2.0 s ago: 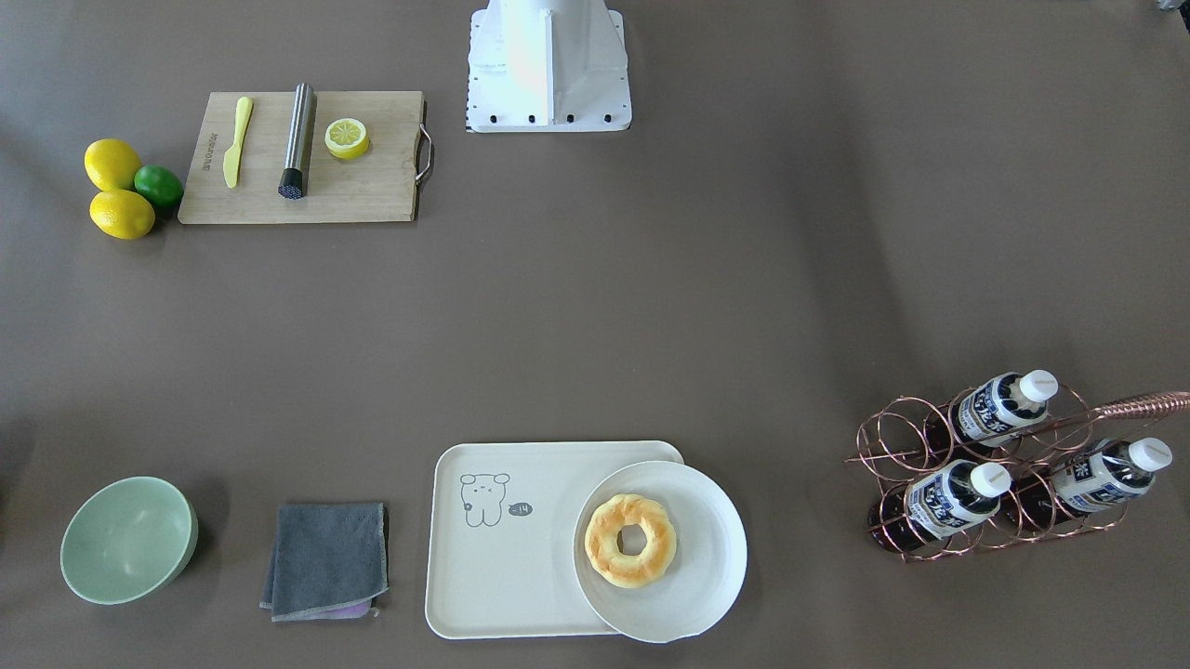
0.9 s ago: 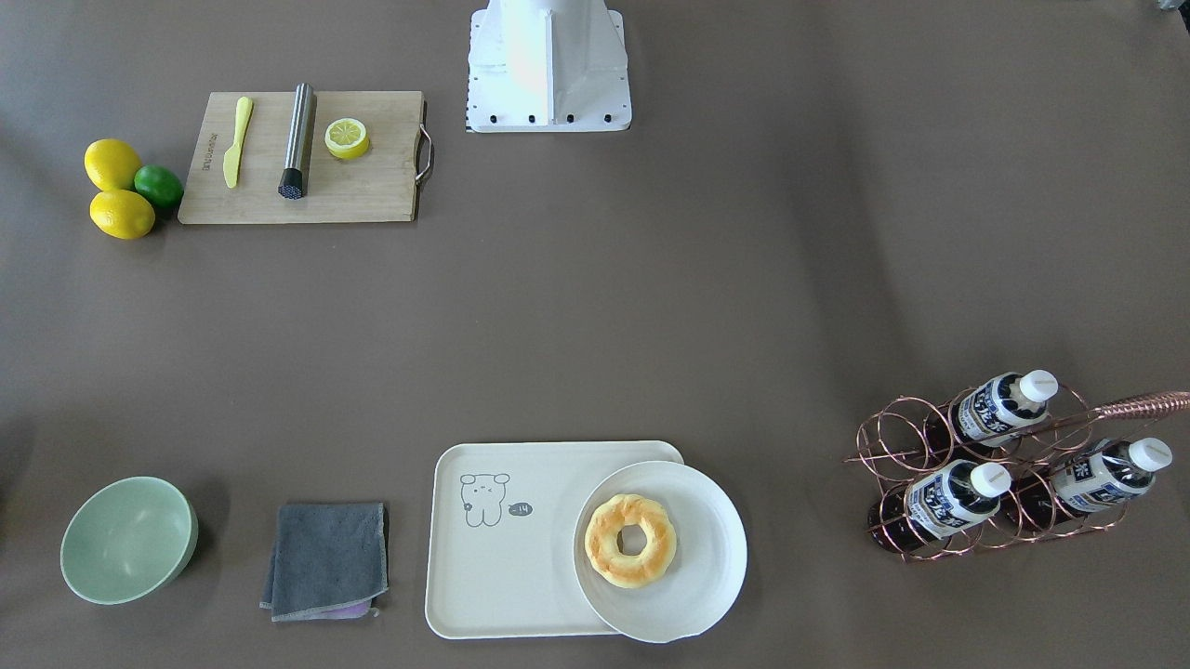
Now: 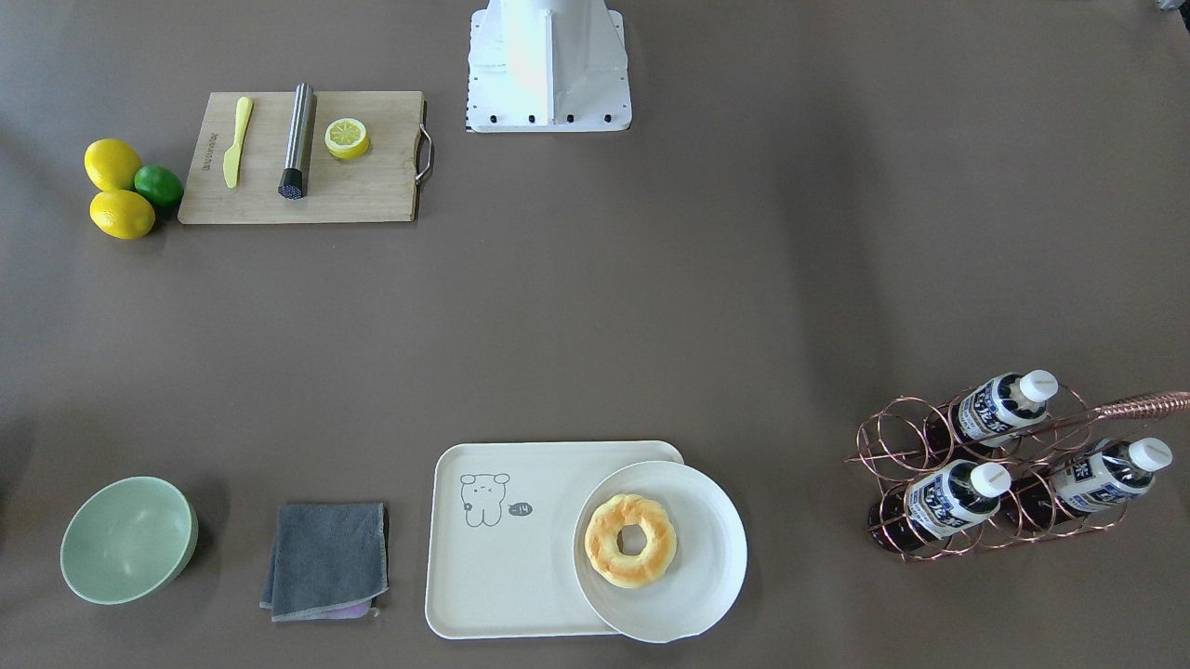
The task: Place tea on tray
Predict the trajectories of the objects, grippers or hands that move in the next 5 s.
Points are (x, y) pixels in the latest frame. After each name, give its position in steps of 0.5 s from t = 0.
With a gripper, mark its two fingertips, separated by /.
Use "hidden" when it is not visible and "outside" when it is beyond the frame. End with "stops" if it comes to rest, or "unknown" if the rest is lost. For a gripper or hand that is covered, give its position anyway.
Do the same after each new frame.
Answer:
robot's left gripper: outside outside outside outside outside/(1131, 293) (1152, 326)/(1068, 323) (1104, 368)/(1027, 367) (1086, 390)/(1020, 389) (1076, 396)/(1014, 395) (1055, 394)/(997, 393) (1056, 391)/(999, 389)

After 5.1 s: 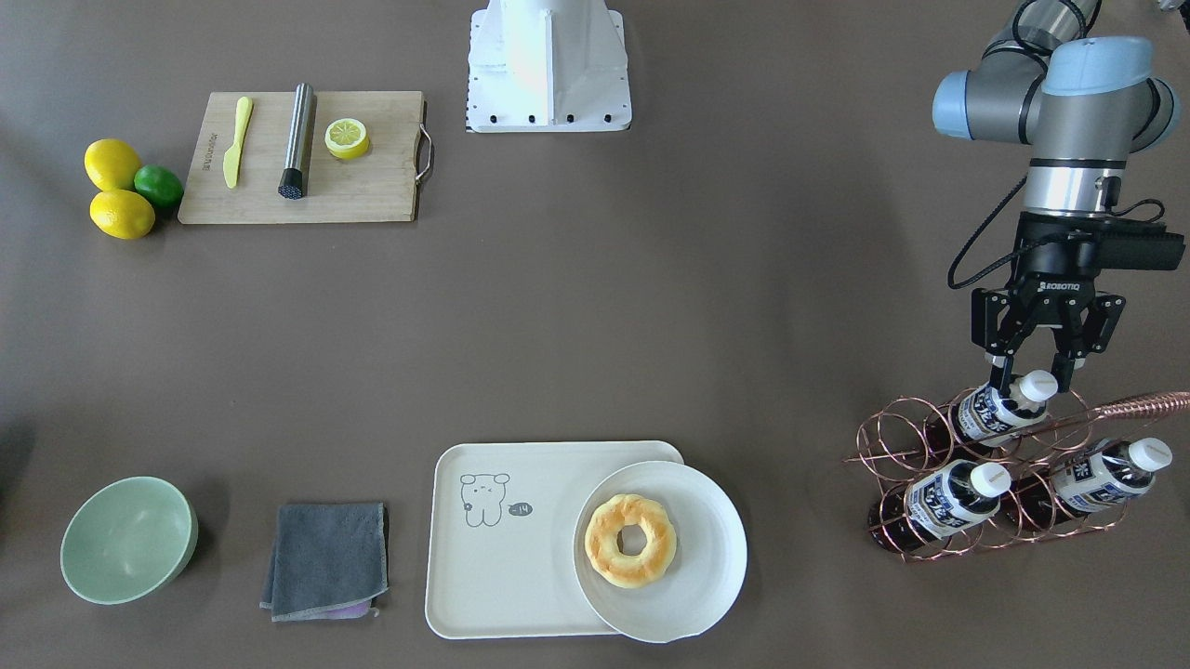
tea bottle with white cap: (987, 411) (987, 411) (1000, 411) (1034, 399) (1035, 363) (956, 318) (723, 294) (613, 281) (584, 274) (554, 268) (545, 266)
robot's left gripper: (1056, 391)/(1000, 389) (1055, 392)/(1004, 390) (1052, 395)/(1022, 394) (1108, 389)/(1075, 387) (1167, 332)/(1132, 327) (1043, 300)/(1008, 290) (754, 282)/(724, 271) (582, 224)/(556, 214) (561, 229)/(536, 219) (557, 229)/(531, 219) (582, 211)/(511, 179)

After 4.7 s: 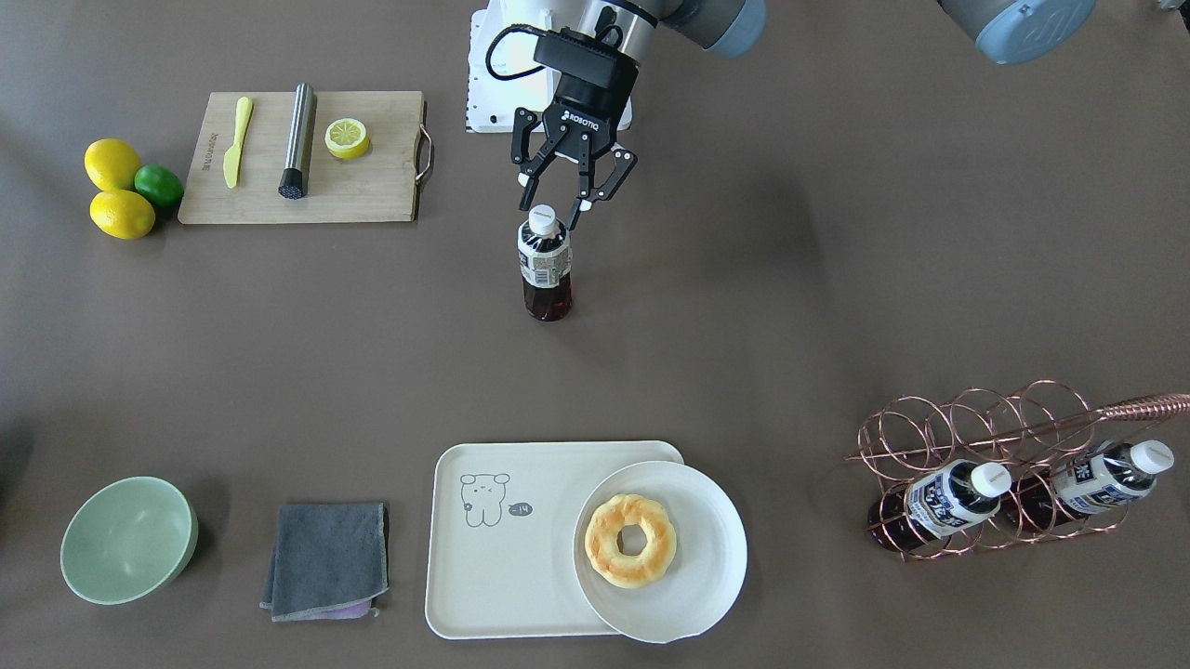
robot's left gripper: (563, 228)/(526, 212) (591, 200)/(517, 165) (703, 218)/(628, 182) (941, 242)/(867, 216) (1152, 238)/(1076, 218) outside/(1130, 224) stops
robot's right gripper: outside outside outside (164, 274)/(79, 309) (444, 245)/(365, 280) (561, 200)/(484, 225) (569, 205)/(498, 224) (579, 207)/(509, 226) (578, 209)/(513, 227) (575, 214)/(515, 230) (559, 230)/(532, 237)

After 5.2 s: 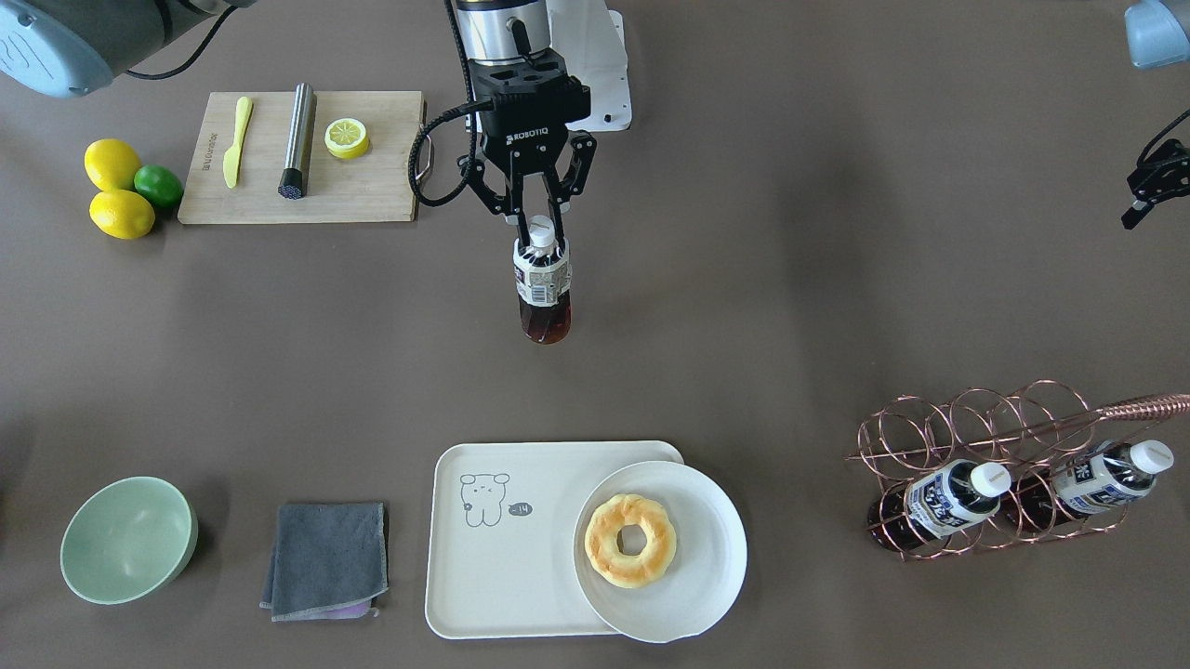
tea bottle with white cap: (543, 284) (519, 373) (494, 463) (475, 523) stops
robot's left gripper: outside/(1130, 225) outside/(1130, 223) outside/(1130, 222) outside/(1135, 222) outside/(1135, 224) outside/(1135, 225) outside/(1136, 226) outside/(1136, 223) outside/(1166, 206) outside/(1174, 192) outside
robot's right gripper: (557, 236)/(530, 243) (521, 297)/(487, 305) (512, 453)/(477, 460) (477, 507)/(441, 515) (468, 510)/(434, 517) (474, 505)/(440, 512) (495, 498)/(435, 511) (495, 490)/(399, 507) (349, 474)/(249, 485) (173, 419)/(68, 434) (66, 364)/outside

